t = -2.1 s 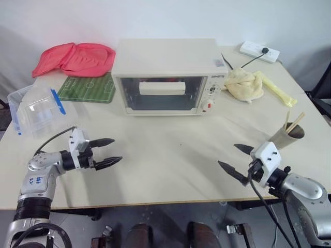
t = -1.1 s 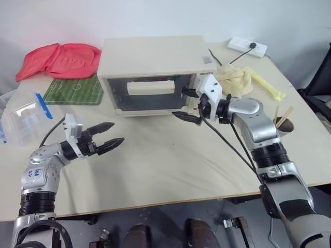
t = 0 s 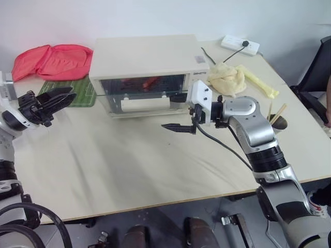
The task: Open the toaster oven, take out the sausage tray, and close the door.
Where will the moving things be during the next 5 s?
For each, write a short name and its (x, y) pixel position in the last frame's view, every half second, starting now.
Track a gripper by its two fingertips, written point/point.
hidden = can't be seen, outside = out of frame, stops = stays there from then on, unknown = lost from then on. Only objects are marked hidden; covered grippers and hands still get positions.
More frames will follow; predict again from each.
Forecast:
glass toaster oven door with white handle: (145, 103) (148, 106) (150, 103) (149, 99) (148, 95) (149, 101) (154, 106) (157, 114) (156, 130) (156, 134) (151, 135)
metal baking tray: (143, 84) (146, 84) hidden hidden hidden hidden hidden (154, 85) (153, 85) (152, 85) (144, 85)
smooth red sausage: (130, 78) (133, 79) hidden hidden hidden hidden hidden (141, 79) (140, 79) (138, 79) (131, 80)
split red sausage: (151, 81) (154, 82) hidden hidden hidden (155, 81) (158, 81) (161, 82) (159, 82) (158, 82) (151, 83)
left gripper: (73, 88)/(77, 94) (105, 96)/(107, 98) (104, 95)/(106, 97) (101, 93)/(102, 95) (97, 90)/(98, 92) (99, 95)/(99, 98) (107, 101)/(106, 105) (116, 111)/(115, 114) (125, 131)/(125, 133) (124, 133)/(125, 135) (114, 117)/(118, 121)
right gripper: (169, 99)/(161, 126) (173, 102)/(164, 130) (174, 98)/(165, 125) (173, 92)/(164, 119) (173, 86)/(162, 114) (179, 103)/(172, 130) (190, 122)/(188, 148) (203, 132)/(202, 157) (207, 113)/(204, 135) (168, 110)/(165, 116) (155, 92)/(154, 102)

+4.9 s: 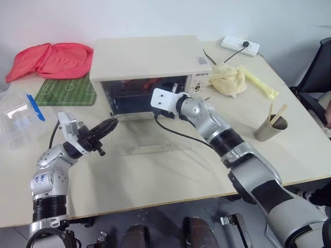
metal baking tray: (144, 85) (143, 85) (142, 86) (140, 89) (141, 96) (142, 104) (143, 113) (144, 113) (140, 131) (143, 131) (146, 134)
smooth red sausage: (131, 80) (129, 80) (128, 80) (127, 84) (128, 92) (129, 100) (128, 110) (132, 124) (127, 145) (129, 145) (132, 147)
split red sausage: (151, 83) (149, 83) (149, 84) (149, 88) (150, 95) (152, 105) (152, 118) (147, 126) (145, 144) (147, 144) (150, 145)
left gripper: (117, 119)/(118, 121) (103, 111)/(116, 121) (102, 110)/(118, 122) (106, 108)/(121, 120) (107, 110)/(120, 121) (99, 104)/(111, 115) (86, 106)/(98, 113) (90, 122)/(100, 125) (103, 131)/(101, 134) (110, 133)/(109, 136) (117, 136)/(116, 138)
right gripper: (155, 93)/(154, 104) (154, 88)/(152, 97) (154, 91)/(153, 95) (153, 98)/(153, 100) (153, 106)/(153, 108) (155, 116)/(155, 118) (154, 126)/(155, 128) (155, 129)/(156, 132) (155, 145)/(157, 148) (158, 145)/(160, 148) (160, 146)/(162, 150)

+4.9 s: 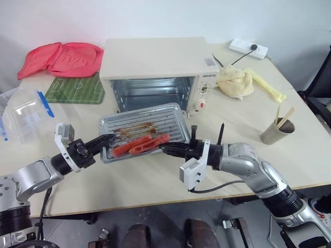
glass toaster oven door with white handle: (156, 133) (156, 133) (156, 133) (155, 134) (156, 133) (155, 134) (157, 128) (157, 104) (156, 96) stops
metal baking tray: (145, 133) (147, 140) (149, 146) (142, 150) (120, 156) (94, 159) (66, 166) (82, 165) (110, 155) (108, 162) (104, 166)
smooth red sausage: (132, 145) (134, 152) (136, 158) (129, 162) (110, 169) (88, 173) (64, 178) (78, 177) (102, 168) (100, 176) (95, 180)
split red sausage: (149, 144) (151, 150) (153, 157) (145, 161) (127, 164) (106, 163) (81, 166) (95, 166) (119, 161) (119, 170) (116, 176)
left gripper: (116, 135)/(115, 137) (119, 142)/(118, 144) (123, 148)/(122, 150) (115, 153)/(114, 155) (95, 163)/(94, 166) (70, 171)/(71, 173) (46, 182)/(47, 184) (60, 178)/(61, 180) (86, 163)/(86, 165) (83, 168)/(83, 171) (76, 170)/(75, 173)
right gripper: (160, 145)/(162, 148) (161, 149)/(162, 156) (158, 149)/(160, 171) (177, 132)/(179, 162) (196, 140)/(196, 147) (199, 148)/(199, 150) (183, 141)/(183, 142) (179, 109)/(179, 110) (178, 89)/(178, 90) (180, 100)/(180, 102) (180, 109)/(180, 111)

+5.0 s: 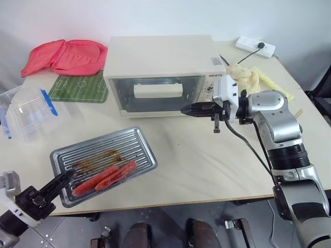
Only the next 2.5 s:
glass toaster oven door with white handle: (157, 95) (159, 95) (162, 95) (164, 95) (160, 95) (159, 95)
metal baking tray: (104, 166) (126, 161) (147, 156) (165, 152) (162, 154) (161, 156)
smooth red sausage: (95, 180) (115, 173) (135, 166) (153, 160) (150, 162) (149, 164)
split red sausage: (116, 176) (134, 172) (152, 169) (167, 166) (164, 167) (163, 168)
left gripper: (76, 170)/(75, 173) (99, 161)/(98, 164) (123, 153)/(122, 155) (143, 146)/(142, 148) (128, 144)/(126, 146) (111, 136)/(100, 134)
right gripper: (180, 109)/(180, 111) (195, 117)/(195, 126) (210, 126)/(209, 140) (222, 130)/(221, 154) (223, 131)/(223, 156) (220, 132)/(222, 157)

